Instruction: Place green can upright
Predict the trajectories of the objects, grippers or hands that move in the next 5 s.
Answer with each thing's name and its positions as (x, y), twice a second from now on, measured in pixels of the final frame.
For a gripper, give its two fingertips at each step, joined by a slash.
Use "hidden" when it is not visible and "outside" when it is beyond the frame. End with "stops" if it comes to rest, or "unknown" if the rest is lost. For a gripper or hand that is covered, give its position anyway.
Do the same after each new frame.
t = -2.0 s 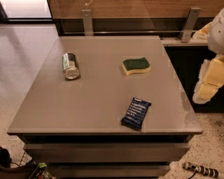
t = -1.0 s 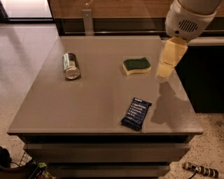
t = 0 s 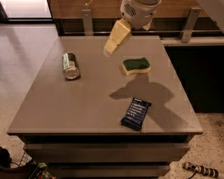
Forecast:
robot gripper: (106, 55)/(147, 30) (102, 53)/(146, 31) (97, 49)/(142, 31) (83, 45)/(131, 33) (69, 45)/(117, 35) (64, 50)/(111, 40) (59, 55)/(105, 45) (56, 58)/(102, 48) (56, 62)/(101, 53) (55, 66)/(101, 56) (55, 66)/(100, 56)

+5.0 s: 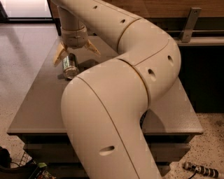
green can: (71, 66) (71, 66) (71, 66) (72, 65) (77, 64) (77, 64) (77, 64) (77, 60) (78, 51) (78, 41) (76, 39)
robot gripper: (55, 66)/(100, 56) (54, 66)/(99, 56) (55, 65)/(99, 57) (59, 67)/(94, 59) (68, 71)/(86, 63) (68, 71)/(86, 63) (68, 71)/(85, 63) (68, 68)/(86, 60) (69, 58)/(86, 50) (68, 46)/(81, 37) (65, 43)/(76, 33)

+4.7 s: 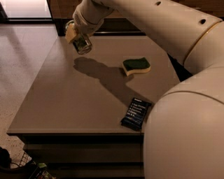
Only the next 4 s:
green can: (79, 38) (75, 40) (71, 42) (67, 48) (67, 52) (67, 57) (68, 60) (70, 62) (70, 62)
robot gripper: (68, 42)/(80, 32) (64, 44)/(74, 34) (60, 46)/(68, 36) (57, 53)/(65, 42) (57, 57)/(65, 45) (57, 61)/(64, 50) (59, 63)/(66, 52) (61, 64)/(67, 53) (61, 64)/(67, 53)

